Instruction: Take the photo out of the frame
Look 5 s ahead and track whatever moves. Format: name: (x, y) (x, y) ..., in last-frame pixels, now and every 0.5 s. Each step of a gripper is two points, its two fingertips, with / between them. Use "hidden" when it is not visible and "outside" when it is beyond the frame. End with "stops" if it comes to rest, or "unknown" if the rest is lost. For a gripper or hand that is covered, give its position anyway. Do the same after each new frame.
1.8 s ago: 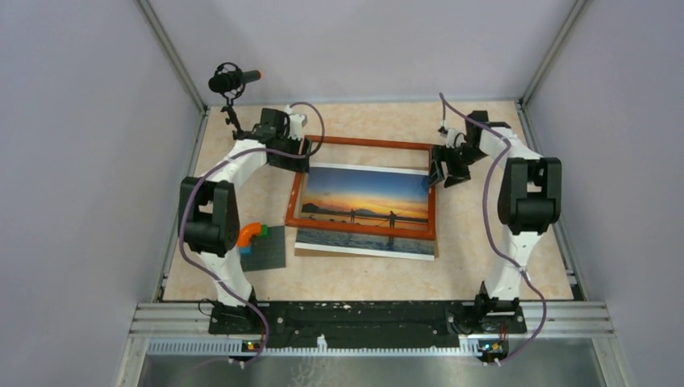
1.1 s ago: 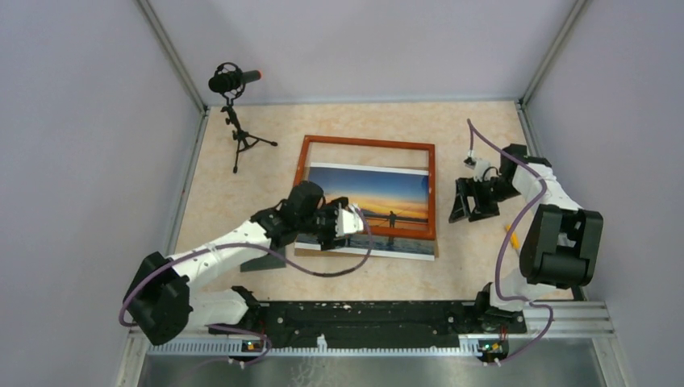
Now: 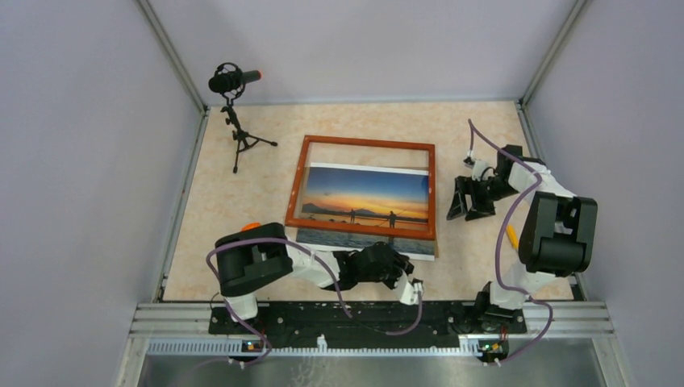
robot's left gripper: (409, 259)/(406, 268) (415, 253)/(414, 259) (416, 256)/(416, 256) (415, 256)/(415, 256) (424, 250)/(423, 261) (423, 249)/(421, 262) (421, 250)/(420, 256) (421, 249)/(421, 250) (424, 240)/(423, 243) (420, 242)/(420, 244) (424, 239)/(424, 239)

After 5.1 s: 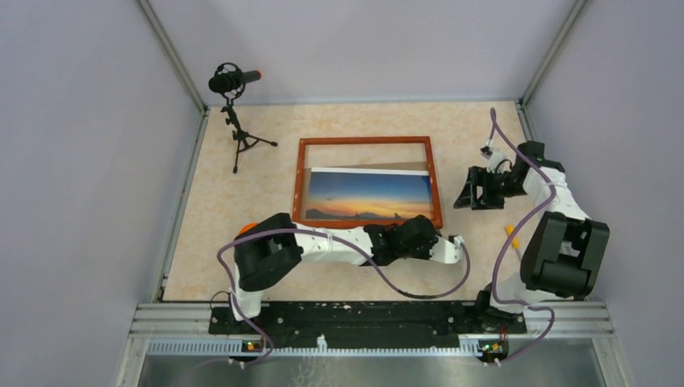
sunset photo print: (370, 212) (373, 217) (371, 214) (371, 214) (371, 214) (371, 214) (372, 214) (372, 214) (371, 213) (369, 202) (365, 155)
robot's left gripper: (424, 239)/(424, 239) (427, 240)/(427, 240) (419, 223)/(419, 223) (414, 217)/(414, 217) (413, 224)/(413, 224) (415, 217)/(415, 219) (376, 224)/(377, 236) (366, 234)/(366, 234) (366, 223)/(366, 223) (362, 202)/(362, 202) (350, 136)/(350, 136)
robot's right gripper: (455, 205)/(471, 207) (469, 187)/(485, 184) (457, 211)/(466, 201) (444, 222)/(447, 213) (432, 220)/(435, 210) (427, 218)/(427, 218) (428, 214)/(428, 213) (430, 211)/(430, 211) (433, 203)/(437, 193) (437, 183)/(445, 166) (450, 151)/(465, 133)

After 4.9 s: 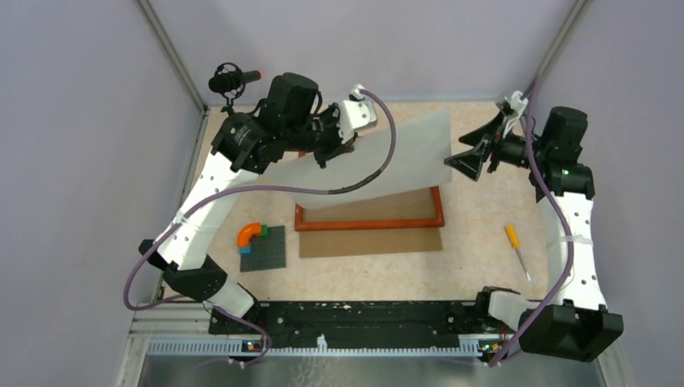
sunset photo print: (366, 164) (358, 91) (363, 138) (367, 178) (368, 187) (369, 196) stops
red-brown wooden picture frame: (367, 181) (367, 181) (367, 181) (367, 181) (368, 182) (371, 192) (369, 198) stops
robot's left gripper: (353, 149)/(353, 149) (347, 91)/(347, 91) (360, 179)/(360, 179) (370, 199)/(370, 199) (370, 221)/(370, 221) (371, 235)/(371, 235) (368, 235)/(368, 235) (373, 222)/(369, 238) (379, 186)/(378, 219) (317, 125)/(336, 151) (269, 192)/(292, 200)
robot's right gripper: (446, 158)/(459, 139) (461, 139)/(477, 131) (461, 144)/(478, 137) (460, 146)/(477, 139) (460, 148)/(477, 141) (459, 149)/(477, 142) (457, 152)/(474, 145) (456, 155)/(472, 148) (456, 155)/(471, 148) (442, 152)/(457, 150) (443, 195)/(462, 191)

